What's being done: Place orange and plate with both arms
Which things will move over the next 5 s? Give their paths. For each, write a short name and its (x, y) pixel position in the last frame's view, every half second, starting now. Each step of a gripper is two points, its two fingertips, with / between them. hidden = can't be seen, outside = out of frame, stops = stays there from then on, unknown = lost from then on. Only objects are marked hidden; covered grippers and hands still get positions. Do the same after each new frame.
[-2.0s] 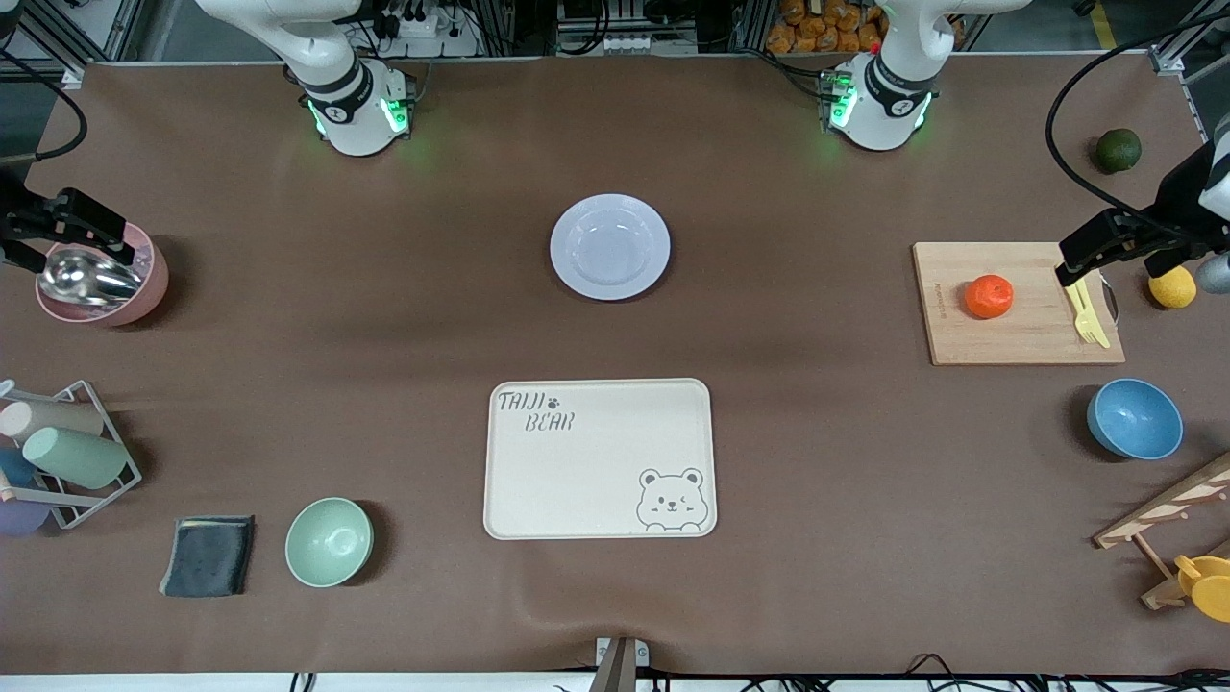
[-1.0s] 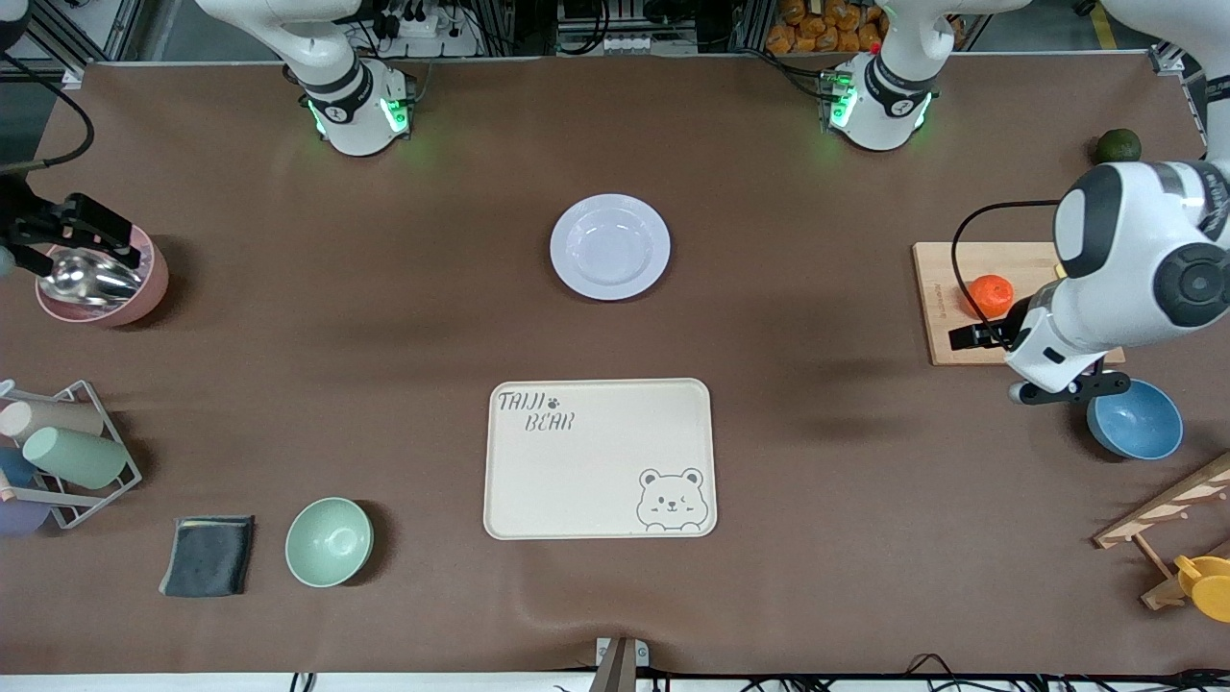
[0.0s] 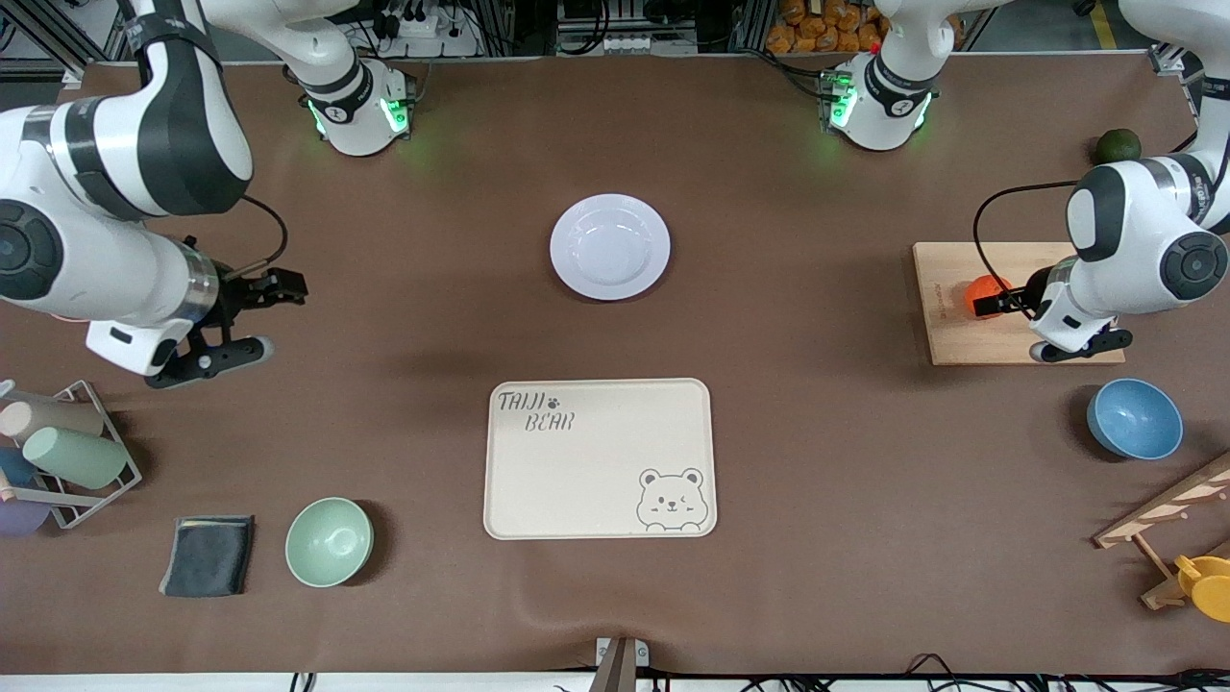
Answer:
orange: (988, 296) (988, 296) (988, 296) (981, 304) (969, 317) (930, 326) (753, 306) (665, 296) hidden hidden (605, 240)
robot's left gripper: (979, 308)/(1031, 296) (975, 302)/(1024, 289) (968, 302)/(1015, 289) (968, 302)/(1014, 288) (971, 303)/(1006, 293) (920, 336)/(959, 328) (748, 325)/(788, 315) (593, 270)/(629, 255) (603, 249)/(634, 231) (590, 238)/(620, 221) (589, 247)/(623, 226)
robot's right gripper: (231, 319)/(296, 300) (245, 303)/(308, 282) (279, 296)/(336, 275) (318, 286)/(368, 265) (356, 265)/(398, 248) (334, 271)/(373, 258) (322, 280)/(361, 265) stops

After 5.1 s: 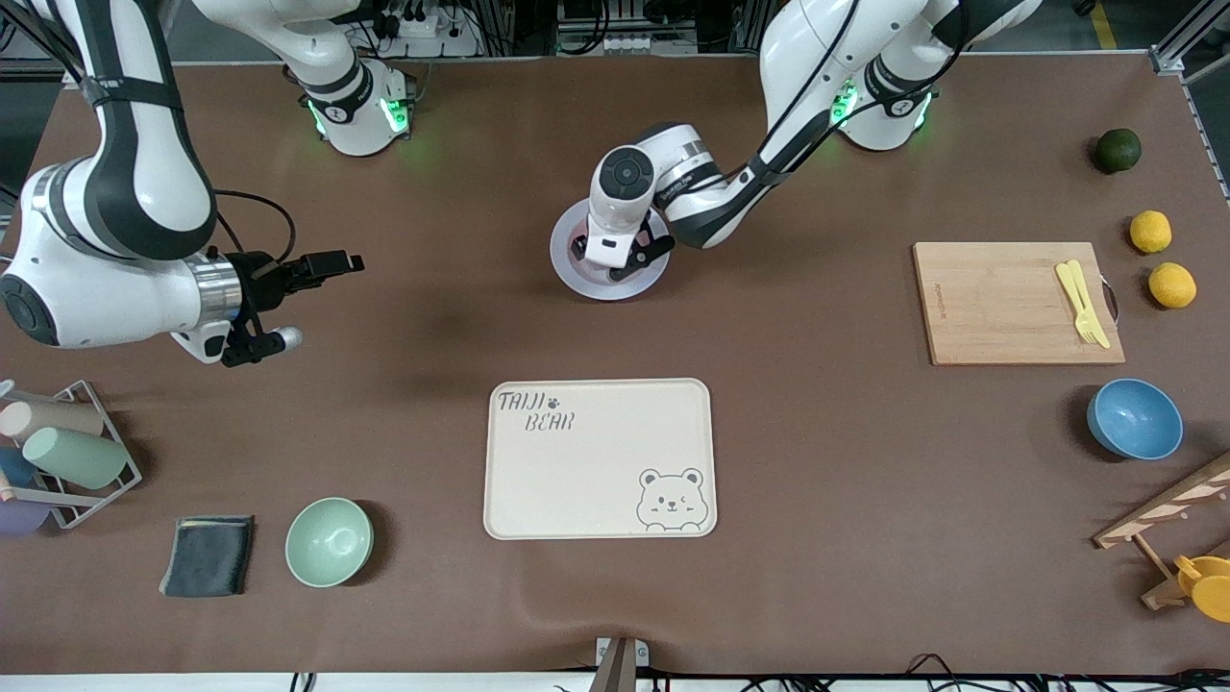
robot's left gripper: (588, 250)/(625, 228) (598, 287)/(640, 256) (761, 350)/(809, 312) (954, 373)/(1012, 340) (1064, 344)/(1133, 322) (1093, 258)/(1170, 239) (1105, 242)/(1184, 226) (1077, 249)/(1155, 236) (1054, 273)/(1130, 261) (1050, 282)/(1126, 271) (1049, 285)/(1126, 274)
robot's right gripper: (320, 278)/(360, 263) (321, 271)/(361, 255) (342, 260)/(382, 242) (396, 252)/(433, 236) (459, 241)/(494, 228) (494, 234)/(529, 221) (513, 233)/(544, 219) (535, 227)/(567, 213) (539, 231)/(567, 216) stops

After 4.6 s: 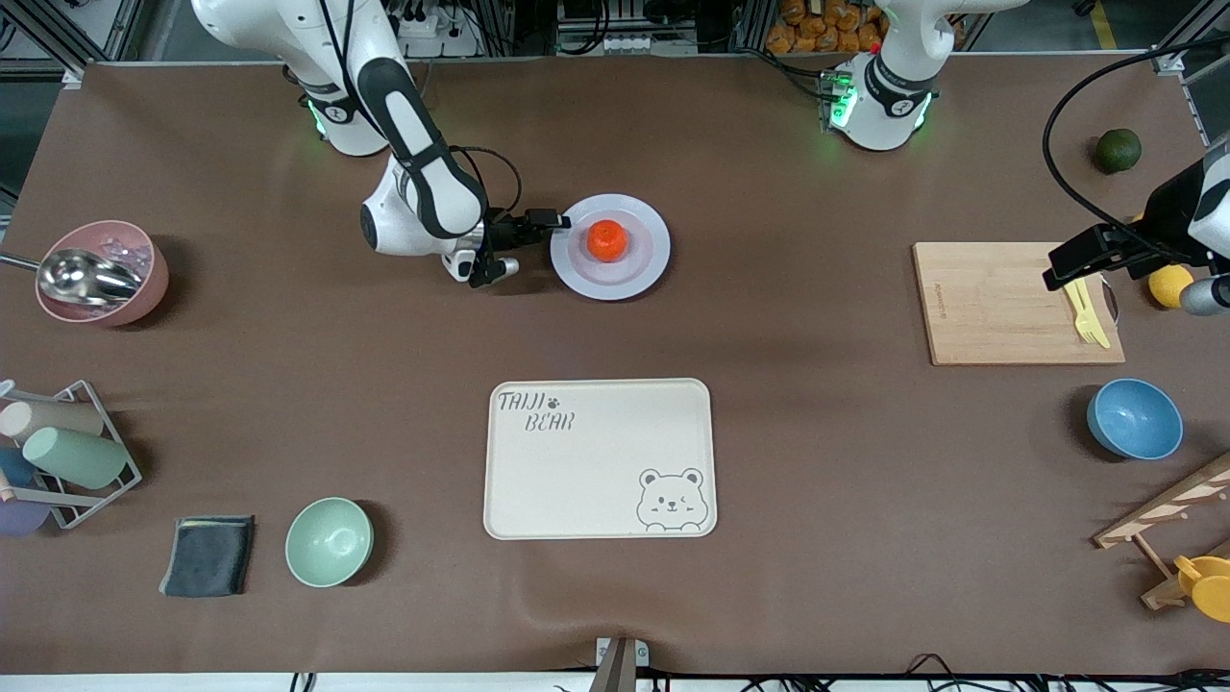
orange: (605, 240) (605, 240) (605, 240) (608, 240) (613, 240) (619, 246) (625, 265) (625, 288) (616, 330) (609, 396) (609, 443)
white round plate: (609, 246) (609, 246) (609, 246) (612, 247) (617, 247) (619, 251) (612, 260) (604, 276) (595, 318) (589, 382) (590, 429)
robot's left gripper: (1050, 283)/(1126, 272) (1048, 285)/(1124, 274) (1041, 284)/(1118, 275) (1031, 283)/(1108, 275) (1027, 282)/(1105, 275) (1024, 283)/(1102, 276) (1018, 283)/(1095, 276) (1019, 284)/(1097, 277) (1028, 282)/(1106, 275) (1037, 281)/(1119, 272) (1034, 277)/(1114, 268)
robot's right gripper: (543, 236)/(569, 222) (544, 237)/(570, 223) (548, 238)/(574, 224) (559, 234)/(576, 224) (573, 231)/(575, 230) (572, 233)/(574, 232) (564, 242)/(565, 242) (554, 248)/(555, 247) (543, 286)/(543, 285) (534, 356)/(535, 355) (541, 399)/(541, 399)

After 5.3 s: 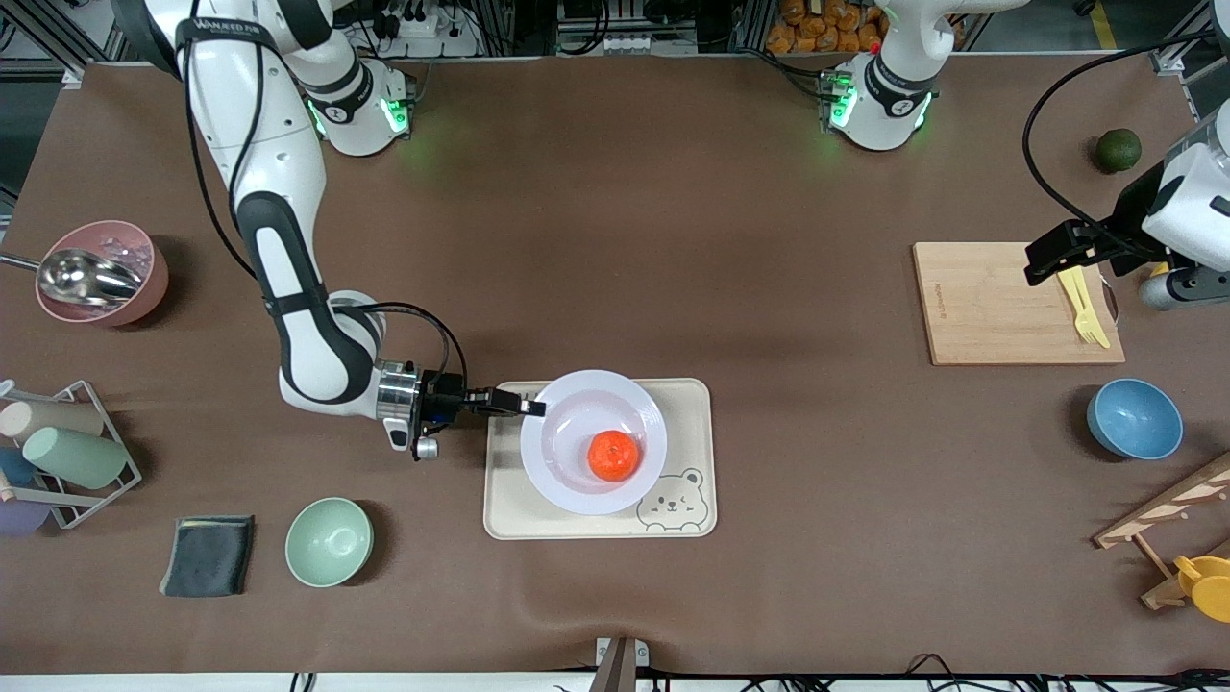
robot's left gripper: (1032, 279)/(1110, 269) (1029, 275)/(1107, 265) (1017, 270)/(1094, 262) (1010, 261)/(1088, 254) (1010, 270)/(1087, 263) (1017, 276)/(1095, 269) (1035, 275)/(1113, 265) (1025, 272)/(1105, 264) (1013, 276)/(1091, 270) (1021, 274)/(1098, 266) (1029, 274)/(1106, 265)
robot's right gripper: (545, 411)/(546, 410) (552, 421)/(553, 421) (554, 422)/(555, 421) (555, 421)/(556, 421) (550, 429)/(556, 422) (513, 435)/(524, 422) (457, 427)/(475, 408) (343, 417)/(375, 387) (168, 371)/(222, 340) (88, 317)/(156, 318) (50, 291)/(125, 302)

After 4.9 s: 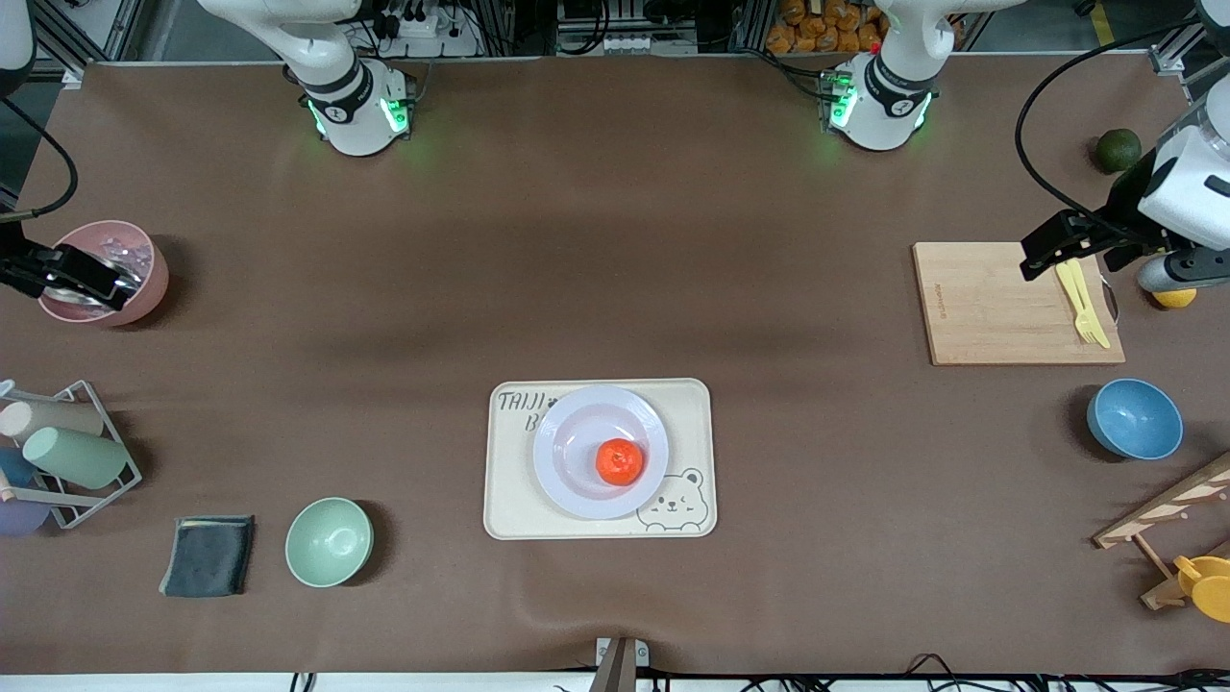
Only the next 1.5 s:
robot's right gripper: (45, 291)/(120, 303) (76, 282)/(149, 287) (70, 276)/(142, 282) (57, 241)/(132, 247)

